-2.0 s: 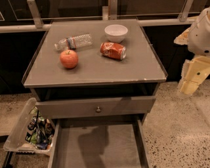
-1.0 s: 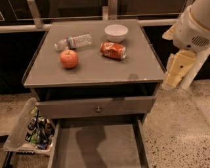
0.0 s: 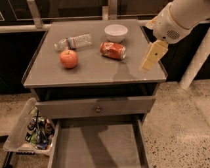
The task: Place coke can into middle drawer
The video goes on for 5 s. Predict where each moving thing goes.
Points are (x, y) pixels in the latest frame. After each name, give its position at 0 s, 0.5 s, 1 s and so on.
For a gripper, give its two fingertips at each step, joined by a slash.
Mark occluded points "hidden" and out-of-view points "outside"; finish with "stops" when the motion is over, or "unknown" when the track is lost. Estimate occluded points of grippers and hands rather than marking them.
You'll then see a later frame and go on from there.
robot gripper: (142, 70)/(146, 25) (139, 70)/(144, 26) (130, 66)/(137, 27) (120, 62)/(128, 26) (113, 61)/(121, 27) (109, 62)/(117, 30) (109, 64)/(117, 36) (108, 60)/(113, 41) (109, 57)/(111, 44) (109, 57)/(110, 45) (109, 59)/(110, 47)

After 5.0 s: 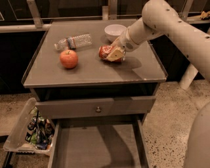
red coke can: (112, 54) (115, 56) (121, 57) (130, 65) (137, 79) (137, 89) (134, 98) (128, 111) (124, 121) (123, 122) (122, 124)
robot gripper: (109, 59)/(110, 47) (112, 61)/(113, 48) (118, 62)/(119, 48) (126, 71)/(128, 55) (131, 86)/(135, 68) (131, 95)/(135, 78) (128, 104)/(133, 88) (122, 117)/(127, 102) (119, 128)/(124, 113) (118, 129)/(123, 115) (117, 130)/(122, 117)

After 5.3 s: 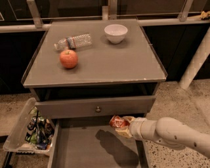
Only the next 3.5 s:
red coke can: (121, 124) (119, 126) (116, 128) (114, 131) (111, 133) (109, 135) stops
robot gripper: (116, 130)/(122, 118) (114, 132)/(119, 120) (112, 134)/(117, 123) (110, 137)/(114, 125) (107, 139)/(111, 128) (105, 141)/(110, 129) (105, 142)/(109, 129) (104, 143)/(109, 130)

